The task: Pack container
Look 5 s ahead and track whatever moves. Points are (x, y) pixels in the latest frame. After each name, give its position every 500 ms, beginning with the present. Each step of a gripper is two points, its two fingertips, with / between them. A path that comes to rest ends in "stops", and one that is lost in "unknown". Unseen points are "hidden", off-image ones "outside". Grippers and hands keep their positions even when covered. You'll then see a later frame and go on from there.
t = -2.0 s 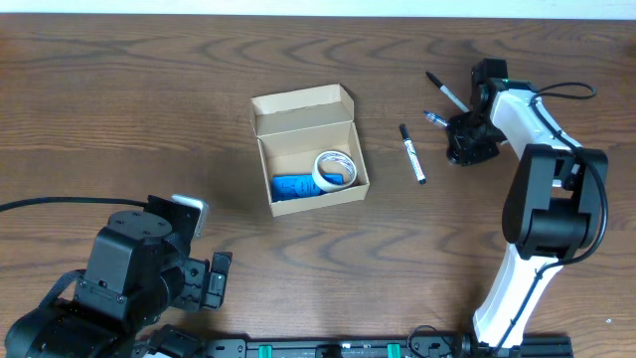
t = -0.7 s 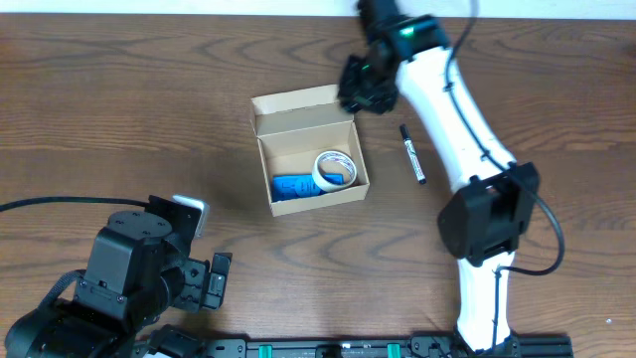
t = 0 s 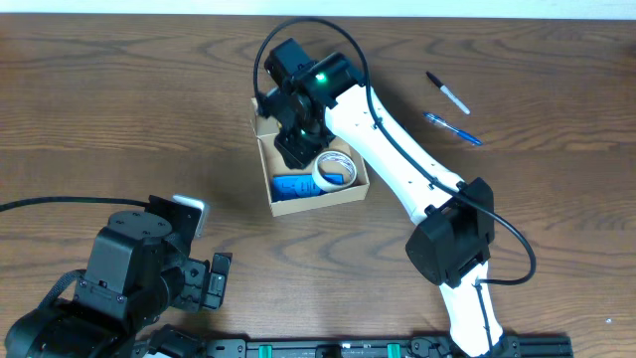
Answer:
small black tapered item: hidden hidden hidden (304, 189) (304, 189) (304, 189) (304, 189) (288, 175) (280, 168) stops
robot's right gripper: (289, 163)/(304, 149) (303, 194)/(309, 177) (316, 203)/(316, 186) (316, 206)/(315, 174) (295, 164)/(308, 126) (361, 136)/(395, 124) (362, 167)/(380, 162) (363, 162)/(363, 162) (345, 164)/(374, 164) (343, 122)/(396, 116) (400, 95)/(449, 88)

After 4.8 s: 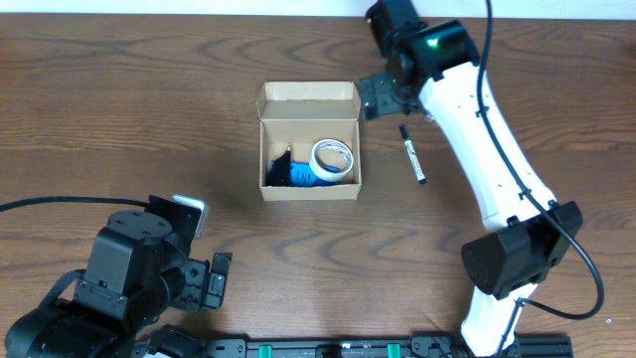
white marker with black ends: (412, 153) (412, 153) (412, 153) (411, 154) (410, 153) (410, 151) hidden hidden hidden hidden (309, 138)
robot's right gripper: (377, 105)/(430, 97) (403, 117)/(443, 109) (401, 153)/(428, 146) (403, 160)/(421, 156) (408, 158)/(412, 157) (409, 145)/(413, 145) (366, 71)/(369, 69) (319, 130)/(320, 126) (312, 141)/(312, 138) (313, 145)/(312, 131) (317, 114)/(320, 92)

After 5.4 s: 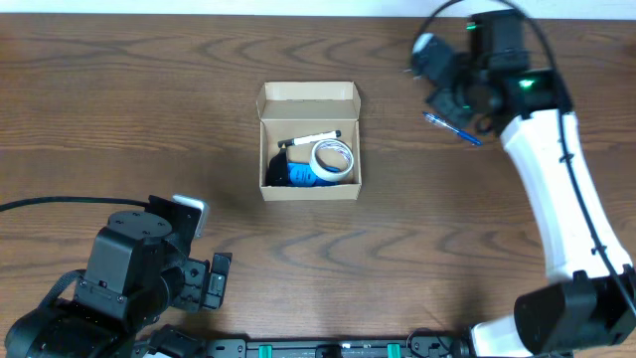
blue ballpoint pen: (452, 128) (452, 128) (452, 128) (452, 128) (452, 128) (451, 130) (437, 120) hidden hidden (302, 141) (303, 141)
robot's right gripper: (435, 98)/(454, 77) (455, 120)/(476, 102) (446, 133)/(464, 114) (446, 134)/(464, 115) (447, 134)/(460, 122) (450, 132)/(452, 130) (428, 101)/(429, 100) (334, 76)/(334, 74) (302, 132)/(302, 130) (306, 150)/(301, 127) (305, 127)/(302, 99)

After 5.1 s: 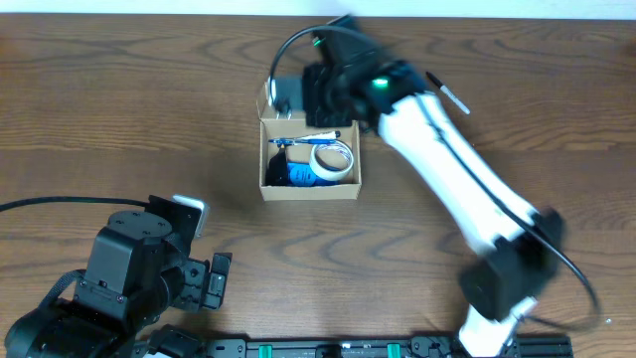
robot's right gripper: (307, 111)/(307, 81) (429, 44)/(457, 20) (452, 79)/(478, 71) (445, 99)/(468, 92) (446, 96)/(465, 90) (447, 96)/(464, 91) (447, 99)/(463, 93) (448, 104)/(459, 100) (450, 107)/(452, 106) (433, 35)/(435, 34) (341, 100)/(342, 98)

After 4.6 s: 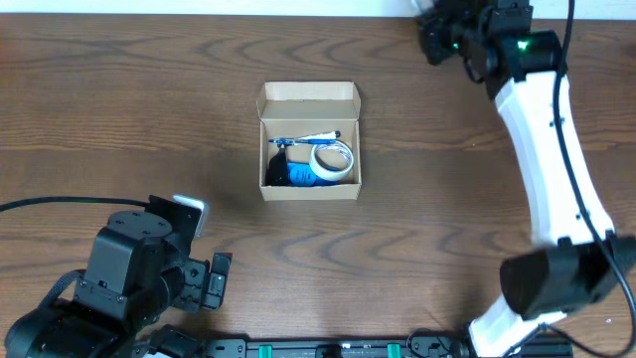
robot's left gripper: (170, 240)/(228, 258) (170, 240)/(228, 258) (170, 240)/(228, 258) (170, 240)/(228, 258) (169, 239)/(227, 257) (158, 221)/(219, 238) (160, 184)/(224, 200) (167, 122)/(225, 120) (203, 106)/(204, 106) (223, 101)/(223, 101) (263, 96)/(263, 96)
robot's right gripper: (417, 17)/(419, 16) (330, 120)/(330, 118) (321, 149)/(321, 147) (319, 158)/(321, 136) (316, 129)/(323, 107) (366, 106)/(366, 106) (395, 109)/(395, 109) (391, 110)/(391, 110) (377, 115)/(377, 115) (361, 114)/(361, 114) (355, 108)/(355, 108)

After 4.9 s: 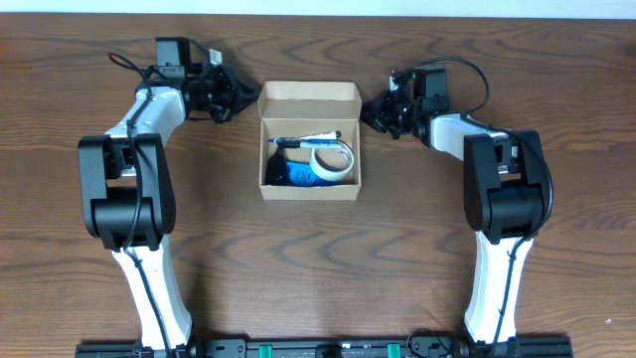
cardboard box with hinged lid: (310, 141) (310, 131) (310, 120) (309, 125) (309, 136) (309, 146) (310, 155) stops
robot's left gripper: (260, 93)/(260, 92) (263, 102)/(263, 101) (268, 82)/(268, 81) (264, 64)/(265, 64) (262, 68)/(263, 67) (257, 96)/(258, 96) (250, 108)/(250, 108) (235, 95)/(236, 95) (230, 92)/(231, 92) (236, 124)/(237, 125) (260, 167)/(261, 167)
robot's right gripper: (356, 112)/(356, 112) (350, 94)/(350, 94) (344, 81)/(344, 81) (339, 72)/(339, 72) (336, 56)/(336, 56) (334, 74)/(334, 74) (324, 75)/(324, 75) (327, 55)/(326, 54) outside (358, 12)/(358, 12) (346, 118)/(346, 118)

